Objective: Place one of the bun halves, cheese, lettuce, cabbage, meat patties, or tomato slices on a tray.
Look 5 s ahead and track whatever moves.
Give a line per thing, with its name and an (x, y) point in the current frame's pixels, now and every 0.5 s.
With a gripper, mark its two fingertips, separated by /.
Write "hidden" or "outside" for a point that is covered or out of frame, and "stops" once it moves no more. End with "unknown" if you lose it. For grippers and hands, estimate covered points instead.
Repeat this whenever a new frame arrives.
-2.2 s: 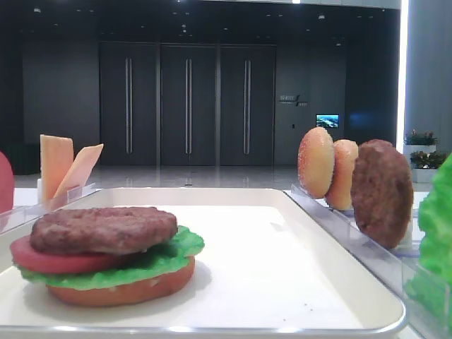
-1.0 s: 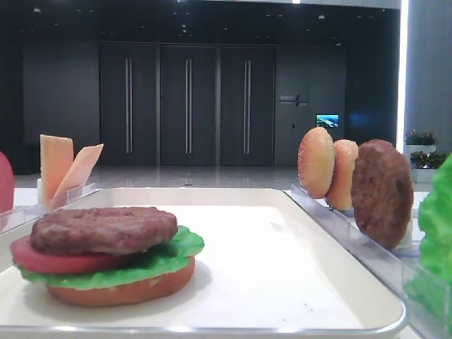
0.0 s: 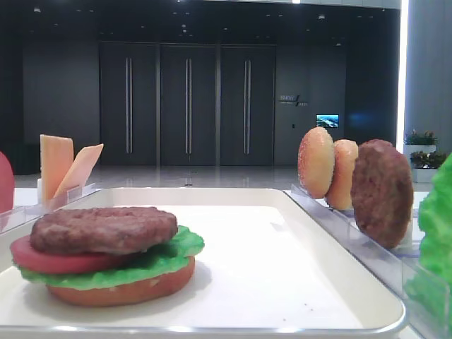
orange cheese slice: (75, 177) (75, 177) (75, 177) (75, 177) (75, 177) (75, 177) (75, 177) (74, 177) (73, 177) (75, 169) (82, 119)
black robot gripper: outside outside outside (22, 66)/(60, 59) (34, 86)/(72, 81) (52, 117)/(90, 117) (71, 148)/(109, 152) (71, 158)/(106, 163) (68, 163)/(99, 170) (79, 154)/(88, 157) (85, 101)/(90, 104)

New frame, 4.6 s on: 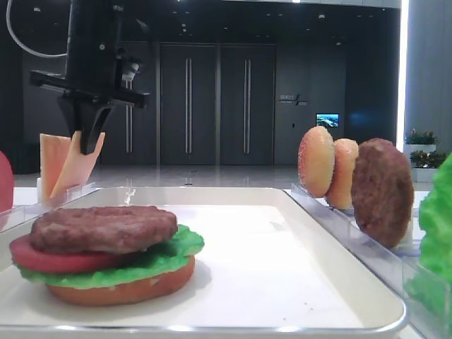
orange cheese slice: (76, 167) (84, 106) (90, 60) hidden (76, 60) (129, 94) (98, 143) (79, 169) (74, 176) (68, 191) (75, 212)
black robot gripper: (81, 151)/(86, 154) (86, 89)/(91, 91) (90, 42)/(95, 44) outside (59, 31)/(69, 29) (113, 66)/(124, 62) (83, 113)/(95, 110) (63, 140)/(75, 138) (43, 156)/(82, 133) (15, 185)/(96, 130) (28, 227)/(106, 184)

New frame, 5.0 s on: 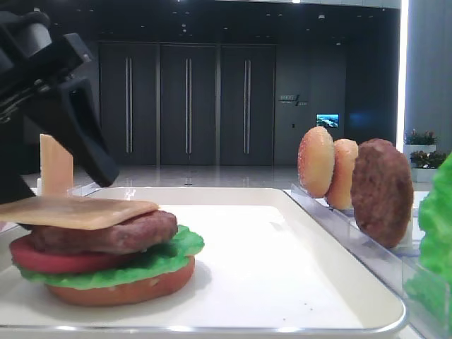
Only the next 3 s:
orange cheese slice: (76, 212) (98, 192) (83, 215) stops
black robot gripper: (34, 226)/(109, 183) (90, 170)/(150, 131) (27, 218)/(93, 173) outside outside outside outside

